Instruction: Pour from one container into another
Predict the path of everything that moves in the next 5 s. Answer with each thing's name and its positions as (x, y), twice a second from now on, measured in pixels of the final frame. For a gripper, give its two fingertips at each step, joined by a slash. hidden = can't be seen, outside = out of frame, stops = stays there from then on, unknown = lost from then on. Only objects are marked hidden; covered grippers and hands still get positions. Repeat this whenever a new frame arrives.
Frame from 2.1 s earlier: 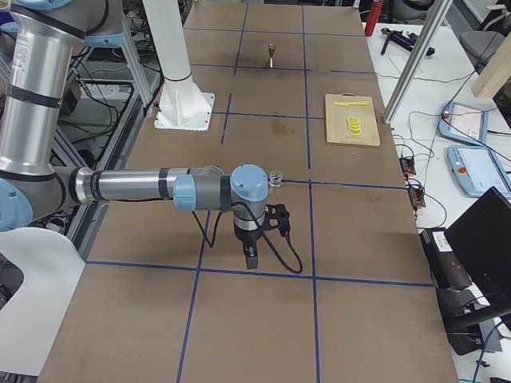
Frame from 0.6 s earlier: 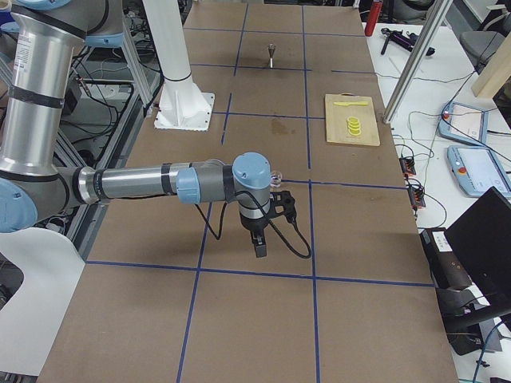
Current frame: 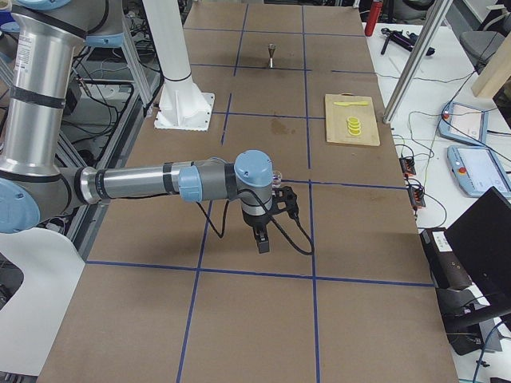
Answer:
robot's left gripper: outside outside (295, 4)/(290, 8) (293, 18)/(287, 22) (289, 23)/(284, 28) (284, 32)/(280, 37) (277, 39)/(272, 45) (272, 47)/(267, 54) (272, 54)/(268, 62) (272, 56)/(268, 64) (272, 59)/(270, 63)

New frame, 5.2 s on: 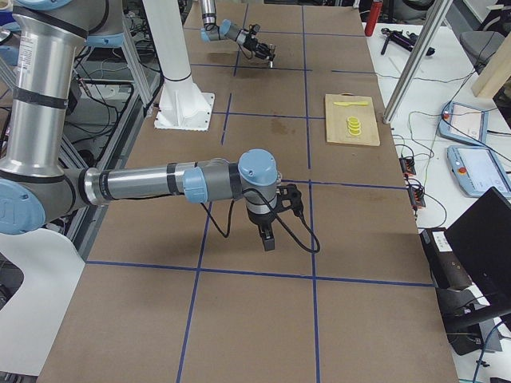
metal jigger: (271, 56) (271, 55) (271, 53) (269, 52) (268, 51) (267, 52) (271, 61) (276, 73) (280, 82) stops
robot's left gripper: (272, 60)/(271, 63) (273, 59)/(271, 62) (273, 58)/(272, 60) (272, 56)/(271, 58) (269, 57)/(266, 59) (267, 59)/(264, 60) (271, 73)/(267, 73) (279, 88)/(275, 88) (281, 91)/(276, 91) stops
robot's right gripper: (261, 221)/(268, 247) (261, 221)/(268, 247) (261, 221)/(268, 247) (262, 221)/(269, 247) (262, 221)/(268, 247) (262, 221)/(269, 247) (263, 220)/(270, 246) (270, 211)/(276, 236) (279, 180)/(281, 203) (282, 159)/(287, 180) (278, 150)/(281, 169)

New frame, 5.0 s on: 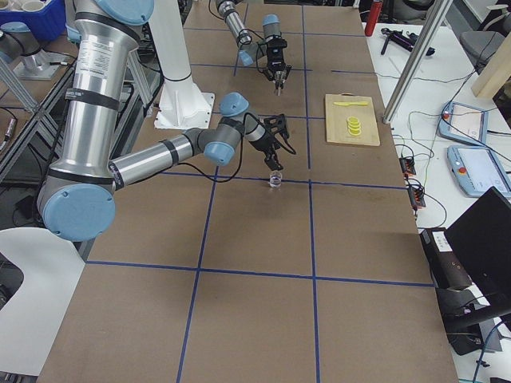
small clear glass cup: (275, 179) (275, 179) (275, 179) (275, 179) (275, 179) (275, 179) (275, 179) (276, 178) (276, 174) (278, 168) (282, 150)
robot's right gripper: (279, 150)/(282, 169) (274, 149)/(276, 166) (272, 160)/(274, 176) (273, 167)/(275, 184) (274, 170)/(276, 186) (275, 172)/(276, 187) (277, 177)/(278, 188) (278, 178)/(279, 186) (278, 176)/(279, 184) (279, 170)/(281, 178) (282, 156)/(286, 162)

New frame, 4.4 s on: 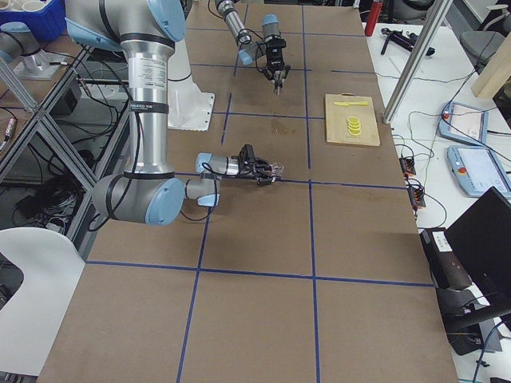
small clear glass cup: (277, 171) (281, 153) (284, 135) (287, 117) (287, 104) (284, 93) (283, 83) (282, 81) (281, 79) stops
robot's right gripper: (278, 171)/(281, 179) (282, 160)/(285, 167) (286, 134)/(290, 140) (288, 115)/(292, 121) (289, 100)/(293, 105) (288, 87)/(291, 90) (282, 88)/(286, 90) (281, 85)/(284, 86) (281, 83)/(285, 83) stops

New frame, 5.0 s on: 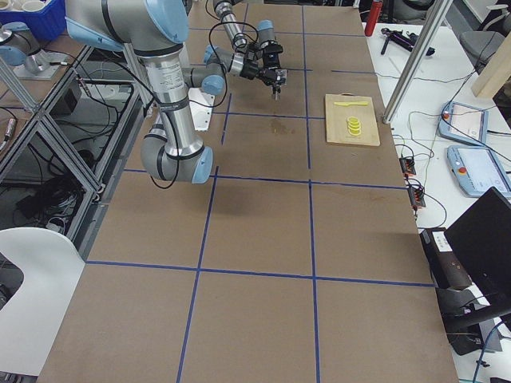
robot's right gripper: (282, 83)/(285, 81) (282, 83)/(285, 80) (281, 84)/(284, 79) (281, 85)/(284, 80) (281, 85)/(285, 79) (281, 85)/(284, 79) (281, 84)/(284, 79) (282, 82)/(285, 76) (282, 78)/(285, 73) (282, 74)/(286, 70) (286, 74)/(290, 74)

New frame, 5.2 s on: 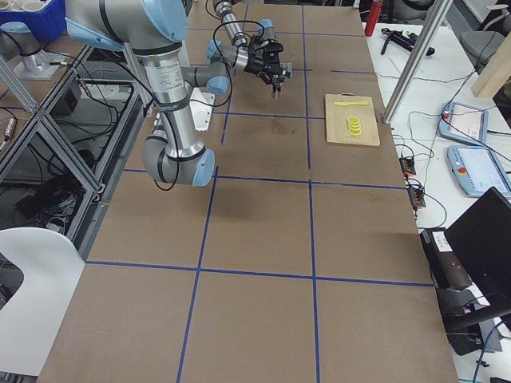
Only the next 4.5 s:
metal jigger: (276, 87) (278, 86) (280, 76) (281, 65) (282, 55) (283, 49) (284, 43) (282, 43) (279, 45) (276, 47)
small clear glass cup: (286, 70) (287, 78) (286, 80) stops
robot's left gripper: (278, 95)/(274, 95) (279, 94)/(275, 94) (282, 85)/(278, 85) (286, 74)/(282, 75) (283, 62)/(280, 63) (280, 52)/(277, 53) (285, 48)/(283, 50) (285, 48)/(283, 50) (280, 52)/(278, 53) (276, 53)/(275, 54)
robot's right gripper: (287, 77)/(291, 78) (287, 83)/(291, 84) (287, 84)/(291, 86) stops

